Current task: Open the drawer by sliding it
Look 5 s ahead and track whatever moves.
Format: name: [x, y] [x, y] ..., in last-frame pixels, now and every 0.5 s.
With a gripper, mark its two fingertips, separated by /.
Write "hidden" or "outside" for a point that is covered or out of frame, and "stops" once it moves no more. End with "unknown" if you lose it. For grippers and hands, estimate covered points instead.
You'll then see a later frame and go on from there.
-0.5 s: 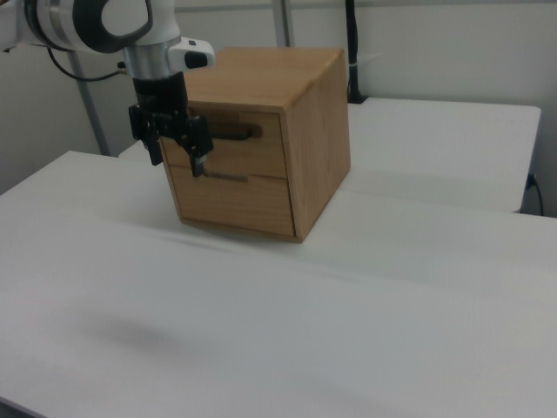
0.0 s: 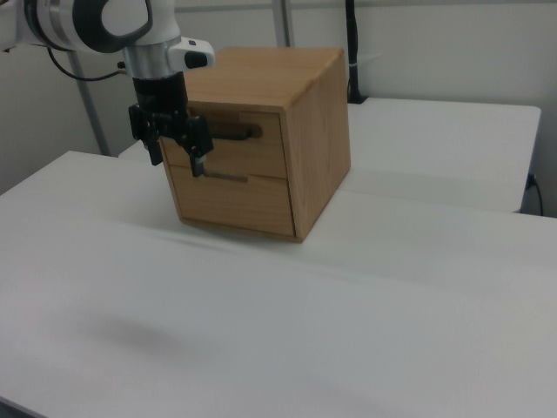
gripper: [199, 175]/[161, 165] [200, 176]/[162, 165] [203, 175]/[166, 164] [208, 172]/[170, 161] [205, 171]/[168, 160] [206, 171]/[168, 160] [205, 168]/[168, 158] [211, 149]/[177, 138] [207, 149]/[200, 122] [205, 144]/[214, 114] [209, 147]/[213, 132]

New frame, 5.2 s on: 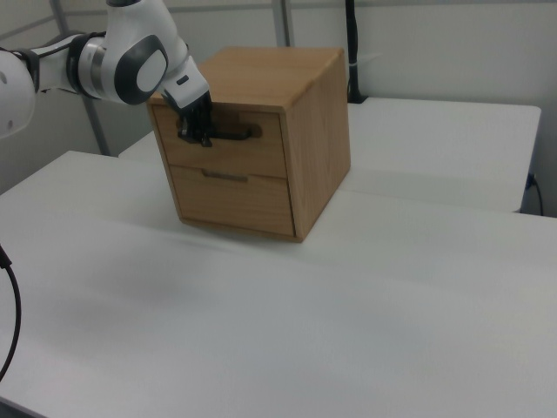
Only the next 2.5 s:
wooden drawer with black handle: [221, 141] [217, 147] [199, 161] [183, 174] [180, 177] [177, 180]
gripper: [209, 146]/[212, 133] [208, 145]/[210, 139] [176, 171]/[178, 165] [140, 200]/[142, 194] [134, 206]/[136, 201] [113, 183]/[111, 154]

